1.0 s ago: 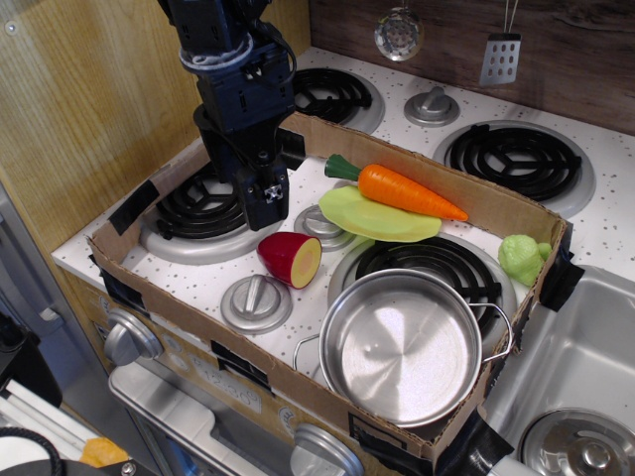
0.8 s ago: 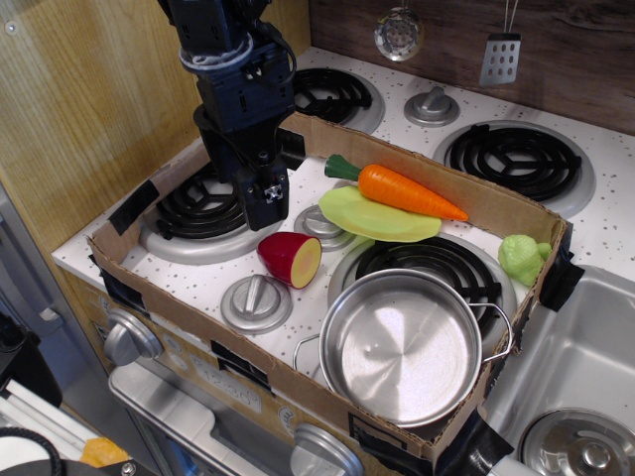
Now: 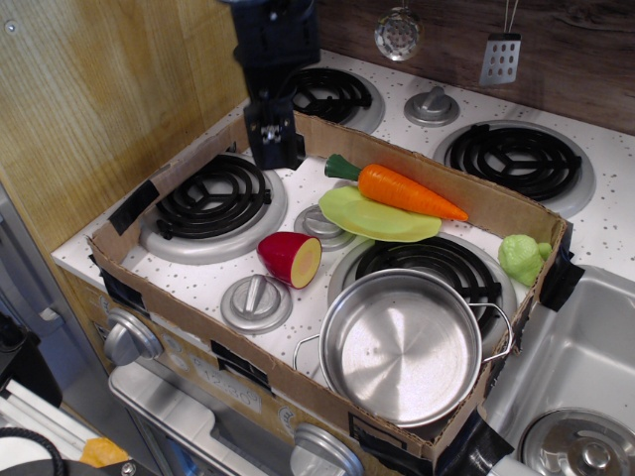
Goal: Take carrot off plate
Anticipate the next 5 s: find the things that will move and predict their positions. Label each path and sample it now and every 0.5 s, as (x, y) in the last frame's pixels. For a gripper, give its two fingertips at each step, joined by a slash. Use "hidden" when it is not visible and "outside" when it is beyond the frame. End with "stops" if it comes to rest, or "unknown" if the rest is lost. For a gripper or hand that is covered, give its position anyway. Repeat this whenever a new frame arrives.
orange toy carrot: (397, 190) (397, 190) (397, 190) (397, 190) (397, 190) (397, 190) (396, 189) (391, 190) (387, 193) (349, 177) (290, 149)
black robot gripper: (277, 167)/(275, 158) (315, 139)/(330, 111) (358, 147)/(386, 103) (361, 163)/(392, 118) (347, 174)/(385, 128) (357, 198)/(392, 149) (358, 211)/(389, 169) (355, 212)/(380, 173) (354, 213)/(370, 180) (327, 198)/(329, 169) (287, 173)/(273, 148)

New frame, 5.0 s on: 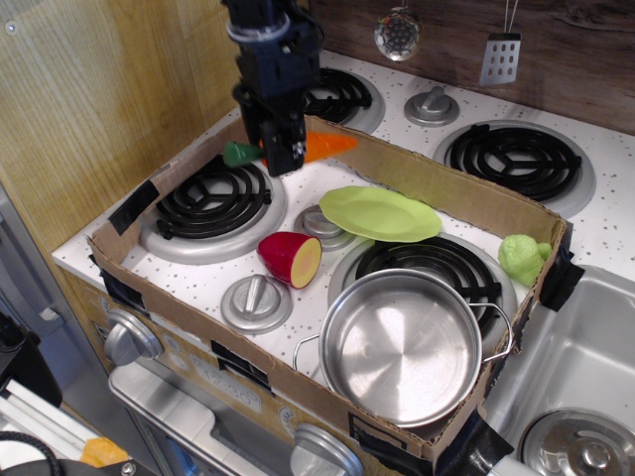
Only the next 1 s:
orange toy carrot: (290, 149) (236, 158) (203, 181)
black robot gripper: (287, 173)/(273, 148) (244, 187)/(221, 163) (219, 208)/(190, 182)

